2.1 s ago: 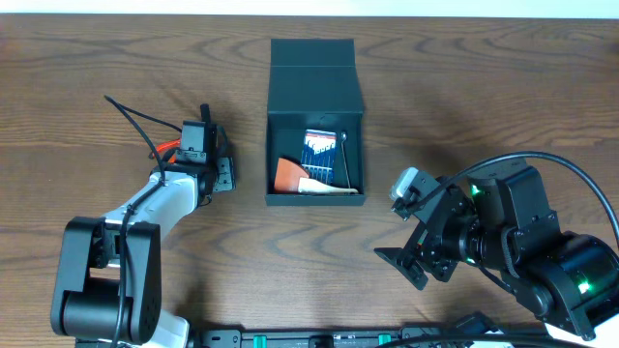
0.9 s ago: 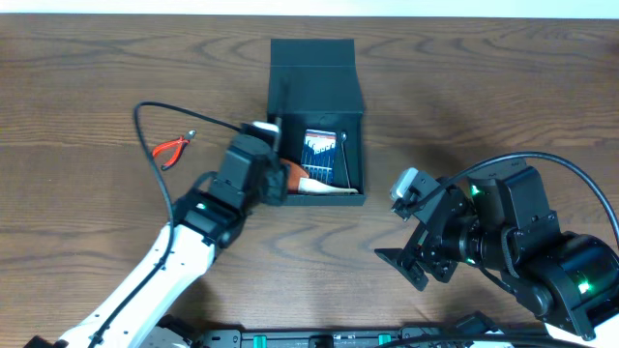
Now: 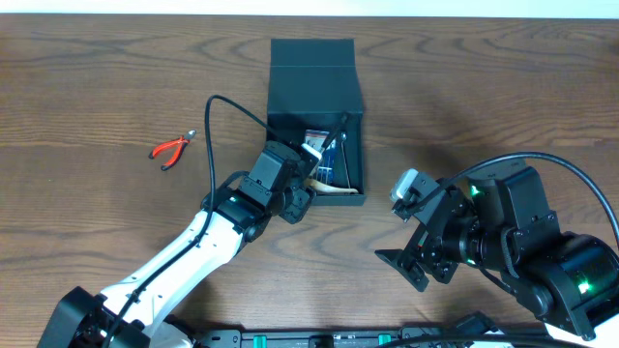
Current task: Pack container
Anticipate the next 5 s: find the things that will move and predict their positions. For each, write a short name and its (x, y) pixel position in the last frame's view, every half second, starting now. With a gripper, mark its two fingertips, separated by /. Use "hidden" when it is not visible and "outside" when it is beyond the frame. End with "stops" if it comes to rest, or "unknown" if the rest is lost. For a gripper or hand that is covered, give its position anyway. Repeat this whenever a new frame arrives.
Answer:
small black-handled hammer: (322, 150) (318, 157) (314, 162) stops
robot's left gripper: (288, 175)/(310, 191) (282, 165)/(319, 194) (177, 132)/(230, 141) (138, 149)/(187, 152) (142, 147)/(186, 157) (151, 144)/(191, 159) (147, 148)/(187, 162) (149, 150)/(188, 163) (160, 150)/(184, 158) (159, 151)/(180, 157) (145, 137)/(166, 143)

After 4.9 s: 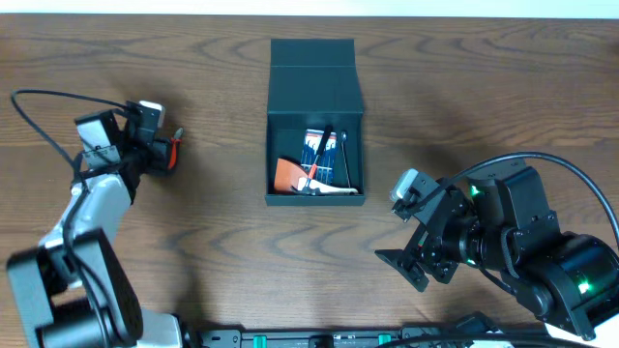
red-handled pliers: (167, 148) (168, 148) (169, 148) (169, 147) (169, 147) (169, 145) (169, 144) (162, 136) (174, 121) (255, 129) (293, 146)
robot's left gripper: (148, 139)/(168, 144) (146, 151)/(183, 160) (145, 159)/(186, 168) (147, 153)/(188, 164) (153, 154)/(187, 162) (159, 155)/(183, 161) (161, 155)/(180, 160) (160, 157)/(178, 161) (157, 127)/(177, 131) (267, 130)/(283, 142) (289, 154)/(305, 161)

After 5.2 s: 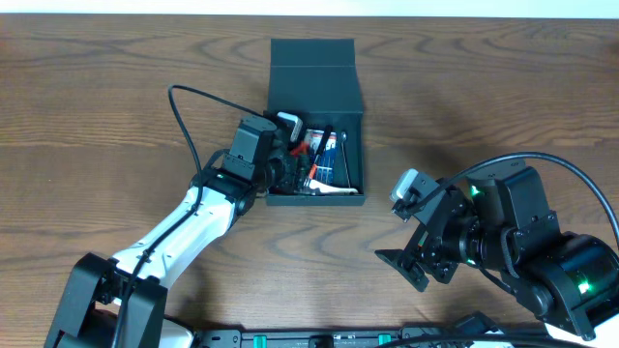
dark box with hinged lid: (315, 124) (315, 124) (315, 124) (315, 124) (315, 124) (315, 124) (315, 124) (315, 124) (315, 122) (315, 112) (315, 101)
robot's left gripper: (282, 150)/(313, 161) (257, 134)/(303, 149) (212, 124)/(253, 127) (233, 106)/(234, 106) (248, 84)/(248, 84) (243, 77)/(244, 77) (250, 86)/(251, 85) (266, 94)/(266, 93) (270, 92)/(271, 92) (276, 83)/(276, 83) (270, 57)/(271, 57)
robot's right gripper: (379, 252)/(409, 200) (379, 252)/(409, 200) (379, 252)/(409, 200) (369, 244)/(399, 192) (357, 145)/(357, 145) (387, 99)/(387, 99) (374, 107)/(374, 107) (363, 105)/(363, 105) (355, 102)/(355, 102) (349, 90)/(349, 90) (354, 73)/(354, 73)

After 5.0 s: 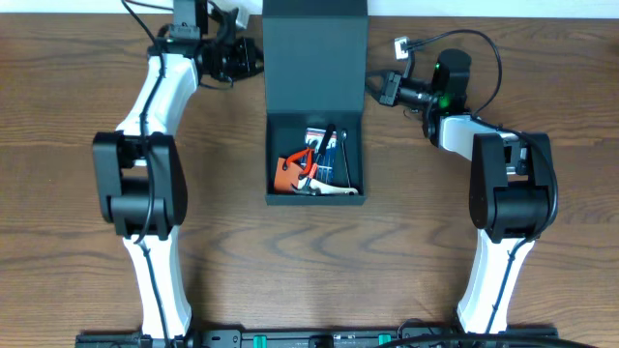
dark box with hinged lid: (315, 101) (317, 123) (317, 167) (317, 171) (317, 170) (317, 170) (317, 170) (317, 168) (316, 162) stops
robot's left gripper: (271, 60)/(271, 60) (268, 57)/(269, 57) (261, 82)/(261, 82) (252, 73)/(252, 73) (248, 96)/(249, 97) (297, 134)/(298, 135) (306, 161)/(306, 161) (306, 159)/(307, 160) (304, 154)/(305, 154) (302, 161)/(302, 162) (286, 176)/(286, 177)
robot's right gripper: (354, 74)/(354, 74) (349, 80)/(349, 80) (349, 85)/(349, 85) (370, 53)/(370, 53) (386, 43)/(386, 43) (374, 108)/(374, 108) (362, 205)/(362, 205) (351, 224)/(351, 224) (338, 207)/(338, 207) (331, 212)/(331, 212) (353, 225)/(353, 225)

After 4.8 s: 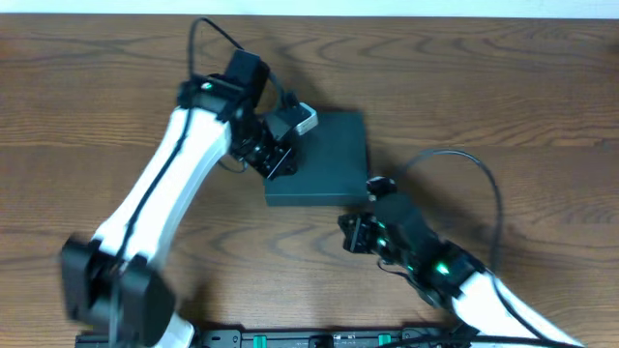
robot's left gripper: (292, 170)/(292, 171) (278, 181)/(281, 185) (263, 165)/(295, 203) (258, 147)/(291, 188) (207, 151)/(259, 177) (195, 205)/(243, 218) (195, 210)/(240, 219) stops
robot's right gripper: (340, 220)/(340, 220) (367, 238)/(380, 232) (363, 261)/(400, 249) (371, 277)/(410, 268) (371, 277)/(410, 268) (371, 277)/(410, 268) (371, 277)/(410, 268) (371, 277)/(410, 268) (371, 277)/(411, 268) (374, 272)/(411, 231) (358, 264)/(392, 222)

